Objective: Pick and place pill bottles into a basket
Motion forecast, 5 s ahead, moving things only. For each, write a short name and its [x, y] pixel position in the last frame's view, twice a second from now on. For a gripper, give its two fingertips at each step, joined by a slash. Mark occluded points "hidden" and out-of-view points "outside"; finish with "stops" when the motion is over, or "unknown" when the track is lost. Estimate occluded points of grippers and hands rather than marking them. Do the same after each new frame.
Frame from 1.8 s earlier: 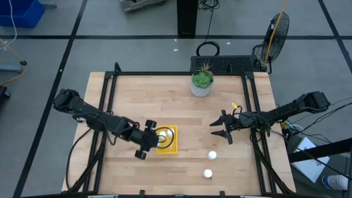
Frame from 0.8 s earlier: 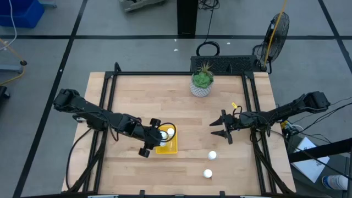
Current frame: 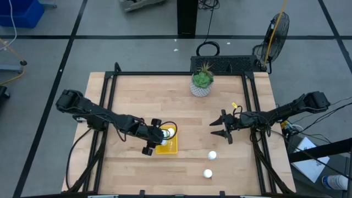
robot's left gripper: [163, 137]/[161, 143] [164, 137]/[163, 143] [163, 135]/[161, 143] [164, 134]/[162, 142] [164, 134]/[162, 141] [164, 135]/[163, 140] [154, 130]/[153, 136] [148, 133]/[146, 138] [145, 134]/[143, 140] [141, 134]/[138, 139] [138, 136]/[135, 142]

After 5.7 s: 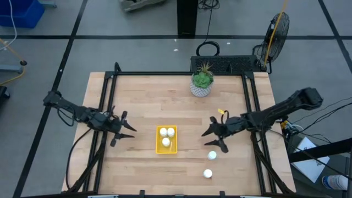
robot's right gripper: [204, 144]/[202, 136] [202, 145]/[200, 137] [202, 145]/[200, 137] [204, 148]/[202, 140] [208, 158]/[205, 150] [211, 161]/[207, 152] [213, 160]/[209, 149] [213, 159]/[210, 148] [214, 158]/[211, 147] [213, 159]/[210, 149] [212, 161]/[209, 150]

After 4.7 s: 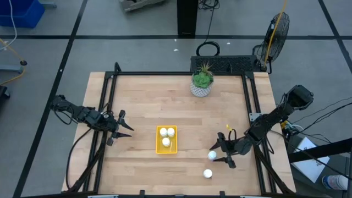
white pill bottle: [212, 156] [212, 156] [212, 156] [212, 156] [212, 156] [212, 156] [210, 156] [203, 152] [194, 147] [184, 142] [175, 141]
robot's right gripper: [213, 160]/[210, 150] [213, 160]/[210, 150] [212, 160]/[209, 149] [211, 162]/[208, 151] [212, 161]/[209, 151] [212, 160]/[210, 151] [211, 158]/[210, 153] [204, 155]/[202, 149] [196, 148]/[194, 142] [184, 144]/[182, 139] [176, 143]/[173, 138]

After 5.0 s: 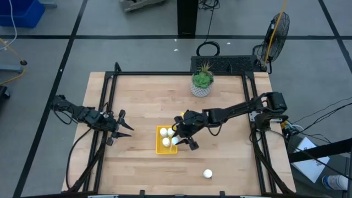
robot's right gripper: [176, 143]/[173, 138] [173, 141]/[171, 136] [174, 141]/[171, 136] [173, 140]/[170, 134] [172, 142]/[170, 136] [172, 143]/[170, 138] [173, 143]/[171, 138] [173, 145]/[170, 138] [184, 145]/[181, 138] [198, 167]/[196, 159] [203, 172]/[203, 163]

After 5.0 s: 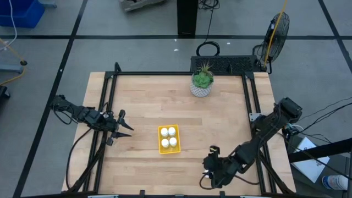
white pill bottle: [207, 174] [207, 174] [207, 174] [208, 174] [208, 174] [207, 174] [208, 174] [207, 174] [206, 174] [201, 169] [189, 158]
robot's right gripper: [203, 172]/[203, 163] [205, 177]/[206, 165] [208, 181]/[208, 170] [206, 178]/[206, 169] [208, 183]/[207, 174] [207, 183]/[205, 171] [209, 181]/[206, 169] [208, 178]/[206, 167] [207, 178]/[206, 171] [201, 173]/[200, 167] [188, 160]/[186, 154]

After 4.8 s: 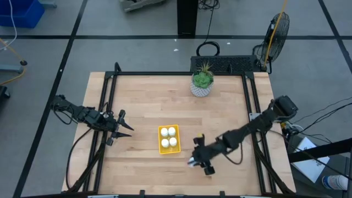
white pill bottle: [165, 144] [165, 144] [165, 144] [165, 144] [165, 144] [166, 144] [166, 143] [166, 144] [168, 143] [174, 139] [173, 139]
white pill bottle: [193, 161] [182, 153] [176, 147] [174, 147] [175, 147] [175, 144] [173, 146] [173, 146] [174, 146] [178, 144] [178, 144]
yellow basket: [169, 139] [169, 139] [169, 139] [169, 139] [169, 140] [170, 140] [170, 140] [171, 141] [173, 141] [178, 137] [178, 137]
white pill bottle: [164, 133] [164, 133] [164, 133] [164, 133] [164, 133] [166, 133] [166, 133] [166, 134] [169, 134] [174, 130] [174, 130]
robot's right gripper: [194, 165]/[192, 159] [183, 155]/[181, 149] [177, 149]/[175, 144] [175, 148]/[172, 143] [177, 148]/[174, 143] [176, 145]/[174, 140] [174, 148]/[171, 143] [174, 151]/[172, 146] [176, 148]/[173, 143] [179, 147]/[176, 142] [179, 149]/[175, 141]

